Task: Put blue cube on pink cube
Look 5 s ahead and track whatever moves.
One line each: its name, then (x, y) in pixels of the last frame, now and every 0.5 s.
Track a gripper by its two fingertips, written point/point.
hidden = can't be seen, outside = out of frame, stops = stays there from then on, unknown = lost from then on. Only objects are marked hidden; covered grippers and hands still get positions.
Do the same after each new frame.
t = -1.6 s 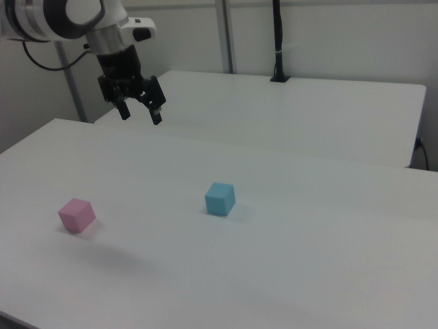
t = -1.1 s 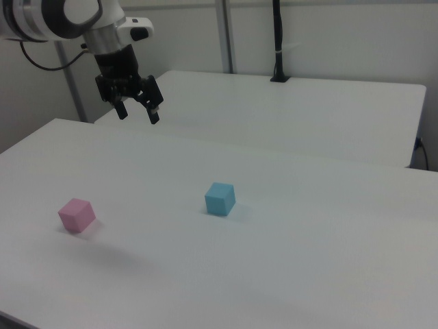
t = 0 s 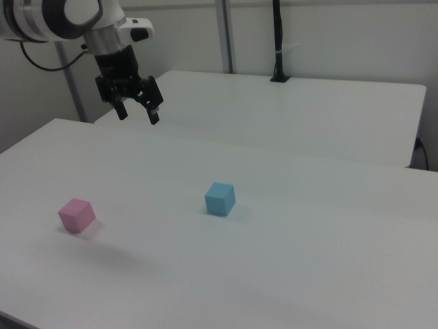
blue cube: (220, 199) (220, 199) (220, 199) (220, 199) (220, 199) (220, 199) (220, 199) (220, 199) (220, 199) (223, 190) (218, 172)
gripper: (156, 123)/(126, 119) (156, 123)/(126, 120) (156, 123)/(126, 120) (156, 124)/(127, 120) (165, 130)/(137, 125) (201, 157)/(173, 152) (220, 181)/(193, 174) (230, 195)/(202, 190) (236, 203)/(208, 199) (232, 204)/(216, 202) (226, 178)/(210, 175)

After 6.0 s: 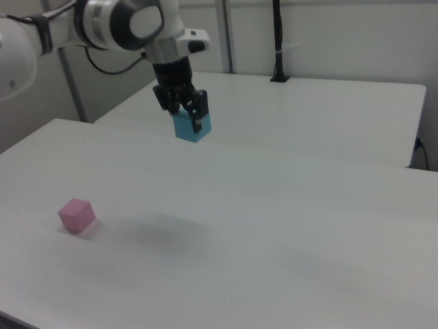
blue cube: (192, 123) (145, 112) (105, 124) (71, 148) (72, 176) (72, 191) (70, 194) (69, 197) stops
gripper: (199, 131)/(182, 127) (150, 116)/(133, 113) (108, 126)/(92, 120) (76, 156)/(60, 151) (78, 184)/(64, 180) (74, 203)/(60, 200) (72, 205)/(58, 202) (77, 203)/(58, 199) (80, 196)/(60, 191) (116, 149)/(99, 143) (166, 126)/(138, 122)

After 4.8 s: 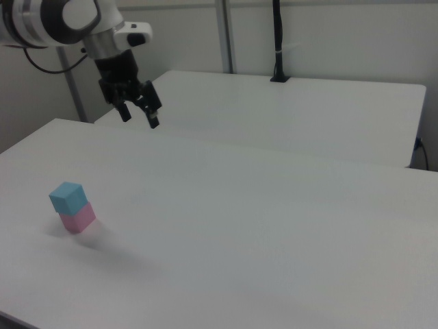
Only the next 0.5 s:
gripper: (155, 127)/(129, 122) (180, 121)/(148, 120)

